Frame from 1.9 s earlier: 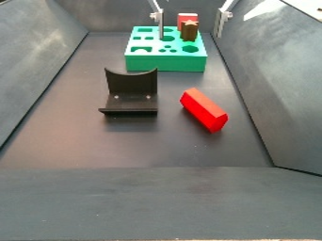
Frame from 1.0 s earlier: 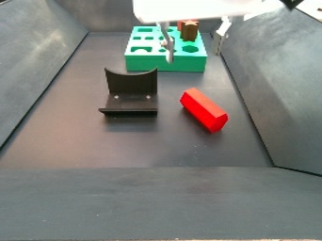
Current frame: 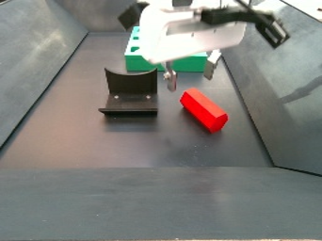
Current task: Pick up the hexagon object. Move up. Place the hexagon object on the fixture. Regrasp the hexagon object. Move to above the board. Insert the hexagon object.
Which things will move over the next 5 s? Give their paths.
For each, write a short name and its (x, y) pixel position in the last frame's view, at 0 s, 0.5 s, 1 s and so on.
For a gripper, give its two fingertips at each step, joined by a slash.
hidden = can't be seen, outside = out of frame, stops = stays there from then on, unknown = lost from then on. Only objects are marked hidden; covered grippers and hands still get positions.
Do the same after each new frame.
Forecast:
red hexagonal prism: (204, 110) (204, 110) (204, 110) (204, 107) (205, 105) (207, 97) (209, 87) (213, 70) (218, 46) (216, 28) (188, 35)
gripper: (173, 88)/(204, 78) (175, 101)/(204, 91) (182, 111)/(210, 100) (190, 112)/(202, 107) (190, 106)/(202, 102) (190, 108)/(202, 103) (192, 91)/(204, 87) (193, 76)/(206, 71) (197, 51)/(211, 47) (193, 36)/(210, 34) (170, 40)/(189, 41)

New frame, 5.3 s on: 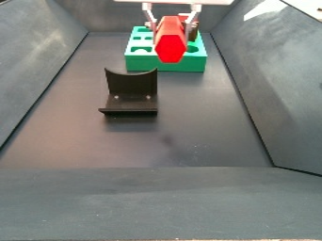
red hexagonal prism: (171, 39) (149, 35) (133, 27) (130, 34) (131, 45) (132, 56) (130, 83) stops
gripper: (158, 43)/(177, 43) (142, 43)/(161, 43) (124, 26)/(143, 28) (119, 23)/(139, 24) (119, 21)/(139, 22) (122, 49)/(140, 48) (122, 78)/(138, 77) (121, 79)/(137, 78) (109, 66)/(146, 66) (104, 39)/(145, 39) (104, 8)/(146, 6)

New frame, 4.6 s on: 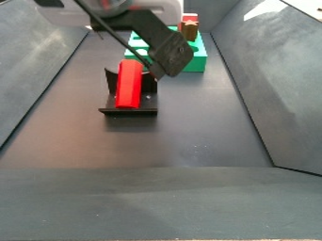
gripper: (103, 35)/(145, 35) (105, 6)/(147, 5) (105, 9)/(147, 5) (105, 11)/(147, 6) (105, 10)/(148, 6) (105, 7)/(150, 6) (104, 6)/(149, 3) (111, 37)/(153, 33) (114, 65)/(152, 62) (114, 81)/(150, 79) (114, 82)/(150, 79)

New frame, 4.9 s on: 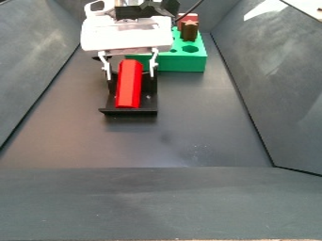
red hexagonal prism: (129, 84) (127, 65) (125, 46) (123, 19) (122, 0) hidden hidden hidden hidden hidden (182, 0)
gripper: (114, 82)/(150, 79) (122, 74)/(139, 73) (118, 46)/(137, 45) (114, 10)/(137, 8) outside outside outside outside outside outside outside

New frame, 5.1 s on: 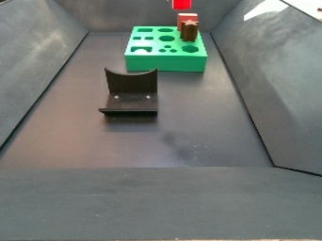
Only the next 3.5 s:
red hexagonal prism: (182, 0) (183, 6) (185, 11) (187, 17) (189, 24) (191, 30) (190, 35) (190, 40)
gripper: outside outside (179, 1)/(192, 2) (180, 10)/(193, 11) (183, 17)/(196, 18) (184, 23)/(196, 24) (183, 31)/(196, 32) (184, 34)/(196, 36)

